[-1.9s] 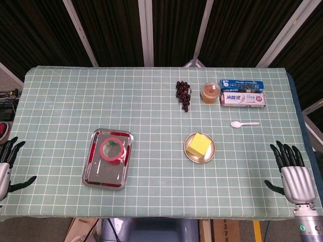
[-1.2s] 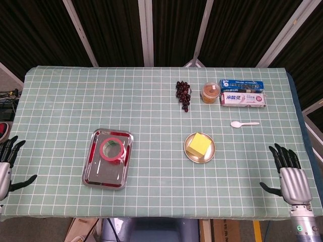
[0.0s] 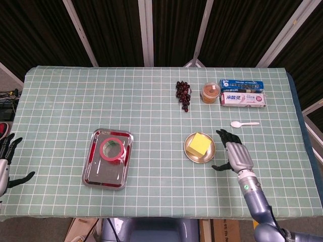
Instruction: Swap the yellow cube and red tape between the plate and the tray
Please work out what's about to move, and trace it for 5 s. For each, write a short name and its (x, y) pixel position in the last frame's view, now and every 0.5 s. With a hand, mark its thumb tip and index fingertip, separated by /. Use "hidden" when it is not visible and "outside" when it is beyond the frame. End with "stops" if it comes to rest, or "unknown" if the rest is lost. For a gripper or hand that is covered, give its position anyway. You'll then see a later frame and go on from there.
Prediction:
yellow cube: (199, 145) (199, 145) (200, 148) (196, 142) (175, 138) (164, 138) (160, 137) stops
left robot hand: (34, 172)/(22, 138) (30, 170)/(16, 137) (26, 169)/(9, 136) (25, 168)/(6, 135) (25, 168)/(6, 135) (26, 168)/(8, 135) (28, 169)/(11, 135) (38, 169)/(27, 134) (68, 161)/(69, 127) (97, 162)/(103, 131) (112, 163)/(121, 135)
right robot hand: (212, 166)/(217, 131) (190, 159)/(195, 126) (193, 157)/(195, 134) (188, 149)/(192, 130) (169, 146)/(171, 127) (160, 147)/(161, 125) (167, 150)/(166, 117) (210, 160)/(214, 124) (255, 187)/(267, 150) (258, 186)/(272, 149) (260, 185)/(275, 149)

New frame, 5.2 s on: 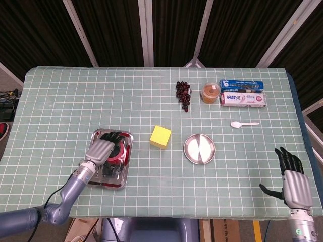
yellow cube: (160, 137) (160, 137) (160, 137) (161, 137) (161, 137) (161, 137) (161, 137) (161, 137) (161, 138) (158, 138) (134, 135)
red tape roll: (112, 149) (112, 152) (116, 151) (144, 160) (157, 166) stops
left robot hand: (114, 164)/(124, 137) (116, 166)/(125, 138) (118, 163)/(128, 137) (145, 173)/(156, 148) (158, 181)/(172, 155) (162, 177)/(177, 148) (159, 150)/(171, 122) (160, 151)/(170, 124) (163, 148)/(172, 127) (161, 146)/(167, 129) (136, 144)/(143, 124)
right robot hand: (259, 185)/(275, 149) (258, 185)/(273, 149) (259, 183)/(277, 148) (262, 182)/(282, 147) (264, 182)/(284, 147) (264, 182)/(285, 147) (270, 180)/(292, 147) (271, 179)/(293, 147) stops

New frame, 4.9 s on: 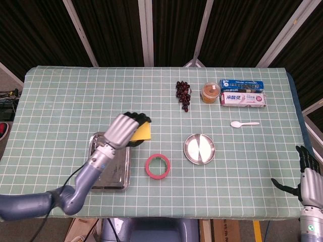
yellow cube: (140, 132) (108, 149) (106, 152) stops
red tape roll: (157, 166) (157, 166) (157, 166) (157, 166) (157, 166) (157, 166) (157, 166) (157, 166) (158, 169) (164, 157) (197, 144)
left robot hand: (143, 141)/(150, 121) (110, 156)/(116, 138) (107, 160)/(114, 140) (100, 161)/(104, 134) (59, 164)/(55, 136) (50, 167)/(43, 138) (48, 165)/(40, 137) (48, 165)/(40, 137) (47, 164)/(39, 136) (46, 163)/(37, 135) (45, 163)/(34, 136)
right robot hand: (272, 178)/(296, 146) (267, 180)/(290, 147) (267, 180)/(289, 147) (261, 183)/(279, 148) (223, 184)/(223, 146) (175, 183)/(163, 147) (153, 186)/(140, 153) (156, 183)/(143, 151) (156, 183)/(147, 159) (161, 171)/(153, 147) (193, 157)/(188, 133)

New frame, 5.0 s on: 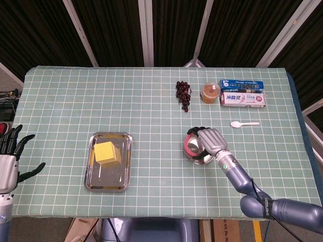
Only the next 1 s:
right robot hand: (193, 157)/(188, 133) (199, 161)/(193, 138) (197, 158)/(192, 124)

